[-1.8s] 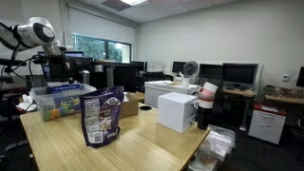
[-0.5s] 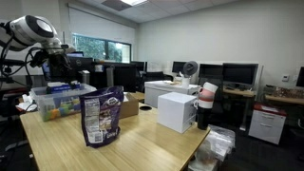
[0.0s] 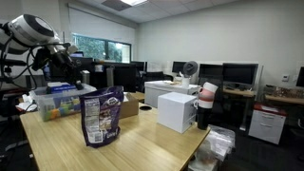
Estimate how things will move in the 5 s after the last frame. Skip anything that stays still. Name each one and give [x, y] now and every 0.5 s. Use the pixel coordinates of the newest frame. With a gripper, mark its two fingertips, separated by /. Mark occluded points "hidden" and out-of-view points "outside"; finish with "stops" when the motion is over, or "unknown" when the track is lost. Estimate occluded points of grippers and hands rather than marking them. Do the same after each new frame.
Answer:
gripper: [82, 89]/[82, 89] [88, 85]/[88, 86] [91, 78]/[91, 79] [93, 77]/[93, 77] [100, 80]/[100, 81] [99, 87]/[99, 87] [91, 92]/[91, 93] [89, 95]/[89, 95] [89, 96]/[86, 98] [91, 95]/[84, 98] [92, 93]/[83, 97]

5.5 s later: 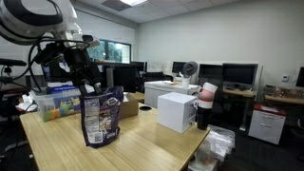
purple snack bag: [101, 117] [101, 117] [101, 117] [101, 117] [101, 117] [101, 118] [101, 118] [101, 118] [101, 118] [99, 117] [98, 111]
gripper: [99, 94]/[87, 97] [96, 103]/[85, 99] [93, 107]/[82, 102] [93, 111]/[82, 106] [94, 115]/[82, 110] [96, 117]/[84, 113] [95, 120]/[85, 116] [93, 121]/[87, 119] [92, 119]/[90, 118] [88, 117]/[88, 117] [87, 111]/[86, 111]

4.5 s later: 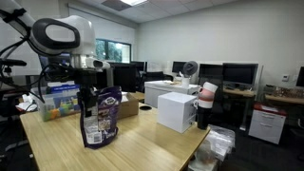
purple snack bag: [99, 118] [98, 112] [97, 105] [95, 94] [94, 82] [91, 72] [81, 67] [71, 64] [66, 64] [64, 66] [66, 68]
gripper: [89, 117]/[88, 117] [86, 112]/[86, 112] [87, 100]/[87, 101] [90, 86]/[89, 86] [90, 72]/[90, 73] [84, 64]/[83, 64] [74, 59]/[74, 59] [65, 59]/[65, 59] [59, 60]/[59, 60] [56, 61]/[56, 61] [58, 65]/[58, 65]

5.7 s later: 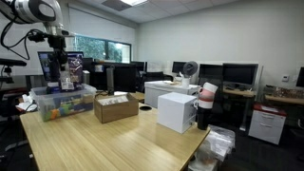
purple snack bag: [68, 73] [69, 74] [71, 75] [72, 76] [72, 76] [70, 76] [68, 76] [68, 76] [69, 79] [71, 83] [76, 88]
gripper: [63, 71]/[63, 71] [68, 73]/[68, 73] [71, 76]/[71, 76] [72, 77]/[72, 77] [72, 77]/[72, 77] [69, 75]/[69, 75] [64, 73]/[64, 73] [64, 74]/[64, 74] [65, 77]/[65, 77] [66, 80]/[66, 80] [68, 84]/[68, 85]

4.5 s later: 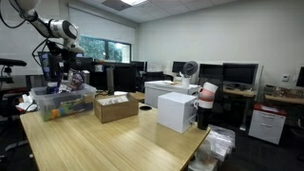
purple snack bag: [70, 82] [76, 88] [76, 89] [76, 91] stops
gripper: [66, 80]/[66, 80] [68, 84]/[68, 84] [70, 86]/[70, 86] [68, 88]/[68, 88] [63, 90]/[64, 91] [63, 86]/[63, 87] [69, 72]/[70, 74] [83, 56]/[85, 61] [88, 71]/[88, 73] [85, 85]/[85, 85] [83, 86]/[83, 86]

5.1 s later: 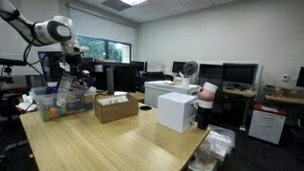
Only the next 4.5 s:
gripper: [82, 85]/[82, 85] [77, 84]/[77, 84] [73, 83]/[73, 83] [69, 83]/[69, 83] [65, 84]/[65, 84] [62, 86]/[62, 86] [62, 89]/[62, 89] [67, 90]/[67, 90] [75, 88]/[75, 88] [77, 88]/[77, 88]

